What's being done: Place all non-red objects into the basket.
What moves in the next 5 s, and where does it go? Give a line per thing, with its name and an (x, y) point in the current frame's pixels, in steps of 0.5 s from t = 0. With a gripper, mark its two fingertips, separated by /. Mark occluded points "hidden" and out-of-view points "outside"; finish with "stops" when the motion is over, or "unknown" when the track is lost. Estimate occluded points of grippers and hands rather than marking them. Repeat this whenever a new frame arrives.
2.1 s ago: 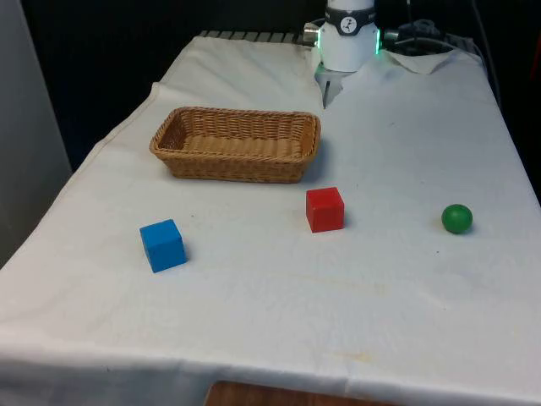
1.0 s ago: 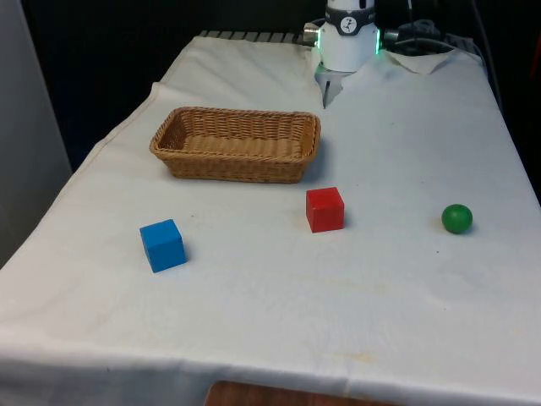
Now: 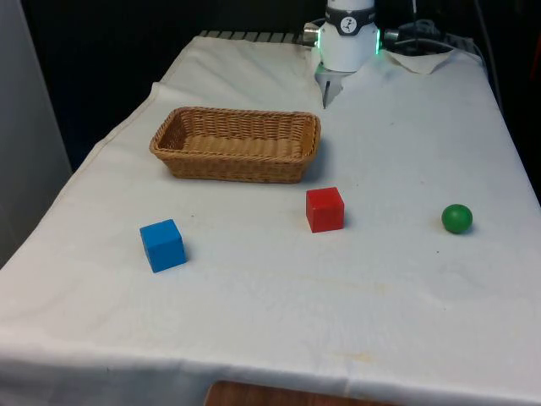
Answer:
black two-finger gripper: outside (478, 19)/(539, 14) (495, 39)/(539, 35) (494, 70)/(539, 66) (491, 93)/(539, 90) (489, 108)/(539, 106) (487, 119)/(539, 116) (480, 137)/(539, 134) (461, 157)/(527, 154) (442, 177)/(509, 174) (434, 199)/(500, 196)

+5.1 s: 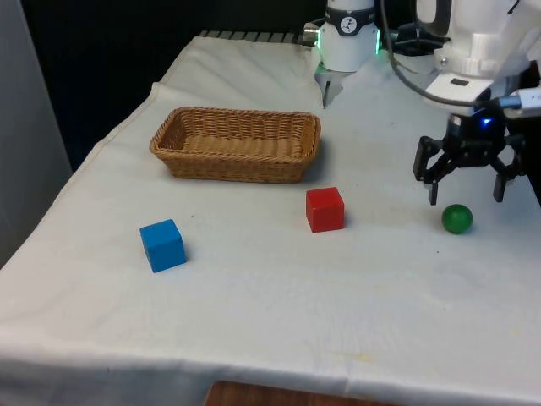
green ball: (456, 219) (456, 219) (456, 219) (456, 219) (456, 219) (458, 207) (461, 177) (454, 148) (432, 122) (409, 96) (375, 92)
black two-finger gripper: (433, 204)/(498, 200) (420, 212)/(484, 209) (423, 222)/(486, 218) (424, 226)/(487, 223) (427, 228)/(482, 225) (436, 219)/(475, 218) (449, 195)/(469, 194) (448, 170)/(456, 170) (425, 145)/(433, 145) (403, 119)/(410, 120) (369, 116)/(376, 116)

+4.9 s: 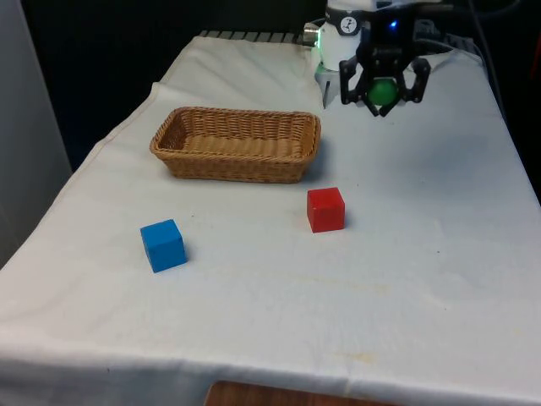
green ball: (383, 91) (346, 96) (314, 100) (292, 104) (275, 108) (266, 117) (261, 128) (210, 149) (183, 145) (189, 134) (188, 135)
black two-finger gripper: (376, 115)/(383, 116) (340, 118)/(347, 118) (309, 119)/(315, 120) (287, 122)/(294, 123) (271, 127)/(277, 128) (260, 135)/(268, 136) (249, 140)/(274, 142) (234, 128)/(282, 133) (230, 104)/(282, 110) (230, 94)/(284, 100) (230, 102)/(284, 109)

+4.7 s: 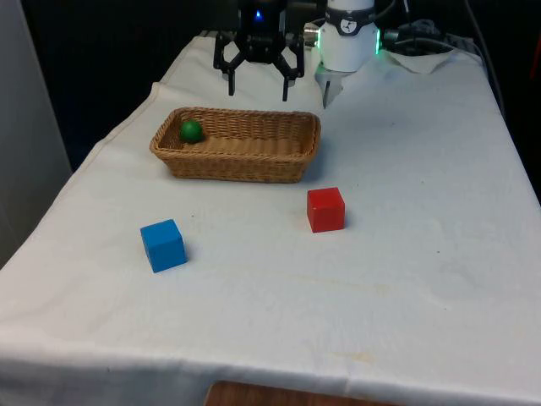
black two-finger gripper: (231, 95)/(285, 101) (229, 107)/(284, 114) (226, 128)/(283, 133) (226, 142)/(285, 147) (227, 155)/(287, 159) (223, 163)/(282, 167) (213, 164)/(272, 171) (208, 174)/(266, 183) (203, 192)/(260, 202) (194, 191)/(248, 205) (184, 196)/(236, 211)

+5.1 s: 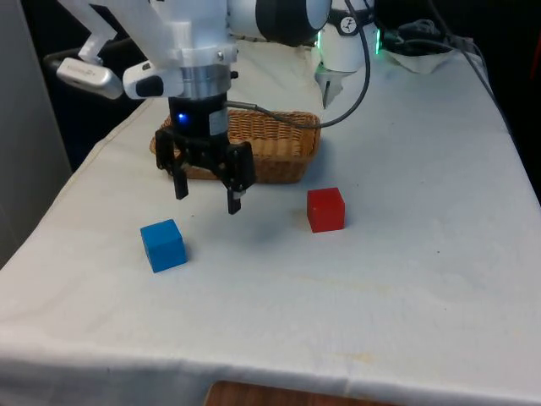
blue cube: (163, 245) (163, 245) (163, 245) (163, 246) (163, 247) (162, 247) (161, 248) (158, 241) (159, 210) (165, 176) (174, 140)
black two-finger gripper: (182, 198)/(233, 212) (170, 200)/(219, 216) (165, 209)/(209, 228) (163, 227)/(205, 246) (155, 230)/(195, 249) (152, 232)/(187, 250) (155, 233)/(178, 249) (152, 223)/(175, 240) (152, 192)/(177, 209) (156, 158)/(184, 174) (164, 122)/(194, 138)

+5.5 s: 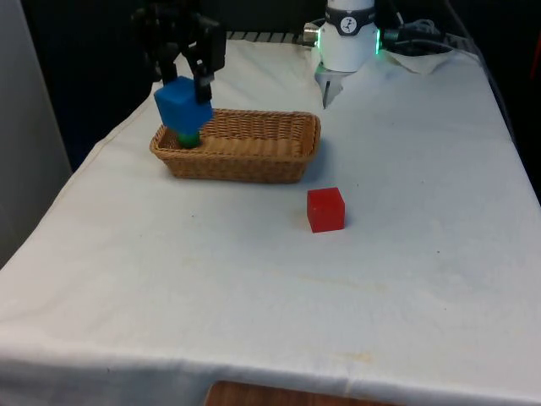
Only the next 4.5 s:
blue cube: (183, 105) (191, 84) (200, 67) (211, 68) (217, 61) (219, 60) (221, 58) (226, 66) (231, 73) (242, 79)
black two-finger gripper: (171, 85)/(204, 101) (179, 64)/(211, 78) (187, 47)/(220, 60) (197, 50)/(231, 61) (202, 45)/(236, 53) (204, 44)/(239, 51) (205, 43)/(241, 49) (210, 51)/(245, 58) (216, 59)/(250, 65) (227, 66)/(260, 71)

